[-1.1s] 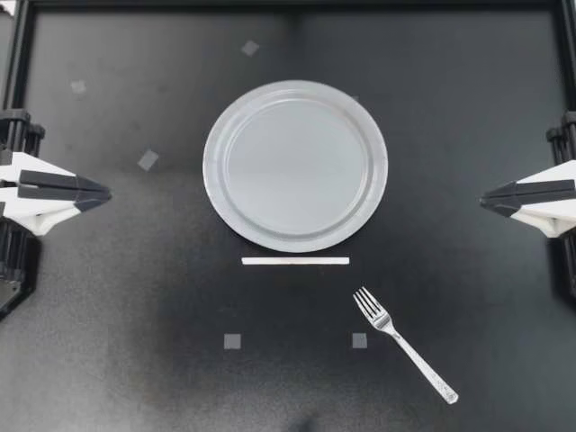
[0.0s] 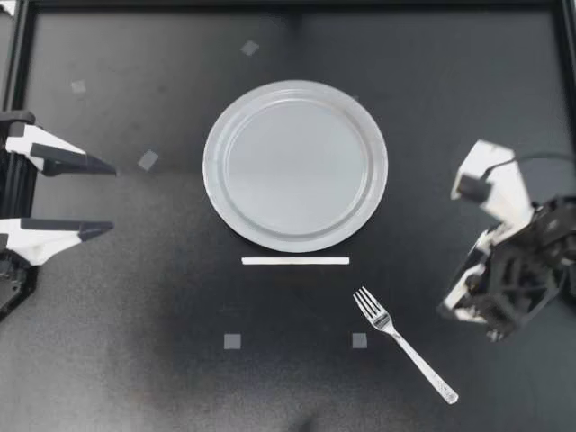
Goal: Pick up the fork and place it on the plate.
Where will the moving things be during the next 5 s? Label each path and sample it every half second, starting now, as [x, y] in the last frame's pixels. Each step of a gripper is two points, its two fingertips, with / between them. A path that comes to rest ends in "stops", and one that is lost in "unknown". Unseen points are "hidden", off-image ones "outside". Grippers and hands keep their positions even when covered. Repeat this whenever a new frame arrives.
silver fork: [404, 344] [404, 344] [404, 344] [397, 344] [340, 313] [223, 186] [193, 179] [187, 187] [180, 190] [169, 192] [158, 193]
robot's left gripper: [113, 162]/[105, 233] [114, 161]/[109, 228] [106, 165]/[100, 232] [103, 168]/[97, 234] [103, 170]/[97, 235] [151, 158]/[147, 224] [176, 171]/[170, 234] [187, 184]/[179, 245] [184, 213]/[182, 224] [172, 209]/[170, 220] [112, 222]/[110, 232]
robot's right gripper: [441, 313]/[457, 283] [399, 348]/[421, 318] [386, 350]/[409, 324] [388, 348]/[407, 327] [330, 322]/[332, 320] [224, 166]/[224, 163] [204, 166]/[204, 162] [195, 180]/[195, 177] [195, 181]/[195, 177] [195, 215]/[188, 130] [277, 194]/[286, 131]

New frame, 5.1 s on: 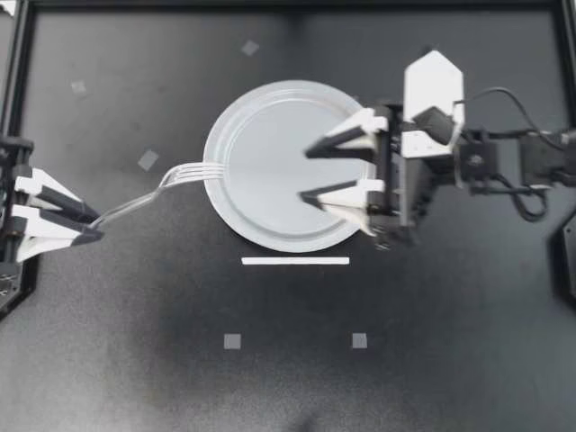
silver fork: [156, 193] [175, 220] [182, 228] [197, 230] [202, 231] [202, 233] stops
robot's left gripper: [100, 223]/[100, 233] [122, 246]/[125, 254] [127, 257]/[131, 264] [144, 257]/[148, 264] [143, 247]/[161, 278] [184, 228]/[195, 268] [197, 179]/[192, 238] [103, 204]/[100, 254] [78, 212]/[75, 260] stops
robot's right gripper: [302, 200]/[313, 143] [317, 214]/[325, 158] [312, 219]/[319, 163] [309, 222]/[316, 167] [308, 223]/[315, 168] [307, 224]/[310, 165] [330, 213]/[330, 142] [448, 233]/[457, 176] [509, 245]/[521, 193] stops

